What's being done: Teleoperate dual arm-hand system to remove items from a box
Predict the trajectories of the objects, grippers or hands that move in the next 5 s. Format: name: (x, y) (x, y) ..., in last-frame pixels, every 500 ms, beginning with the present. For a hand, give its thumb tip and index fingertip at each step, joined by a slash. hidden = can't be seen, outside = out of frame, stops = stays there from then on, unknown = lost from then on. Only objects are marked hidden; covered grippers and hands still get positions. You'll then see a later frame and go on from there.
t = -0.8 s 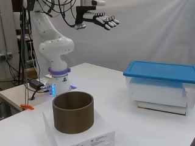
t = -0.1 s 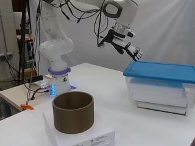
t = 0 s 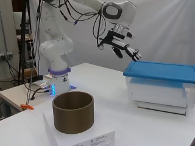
blue plastic lid: (163, 71) (163, 71) (163, 71) (166, 68) (177, 61) (183, 64) (184, 67) (185, 67) stops
clear plastic bin: (161, 88) (161, 88) (161, 88) (162, 83) (163, 84) stops
five-fingered robot hand: (121, 57)/(141, 56) (124, 63)/(144, 59) (126, 69)/(147, 62) (130, 58)/(148, 56) (143, 32)/(155, 26) (141, 29)/(156, 26) (137, 44)/(149, 47) (144, 56)/(153, 62) (147, 59)/(158, 65) (141, 58)/(152, 64) (138, 51)/(149, 57)

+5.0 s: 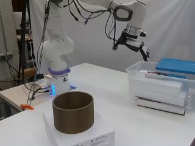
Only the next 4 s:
red and white snack packet: (156, 75) (156, 75) (153, 75) (146, 63) (125, 43) (92, 45) (67, 70) (68, 82) (76, 82)
five-fingered robot hand: (138, 51)/(149, 57) (151, 63)/(162, 73) (139, 73)/(155, 75) (141, 60)/(151, 61) (118, 41)/(126, 39) (85, 42)/(91, 39) (63, 66)/(68, 64) (63, 79)/(69, 77) (70, 80)/(77, 76)

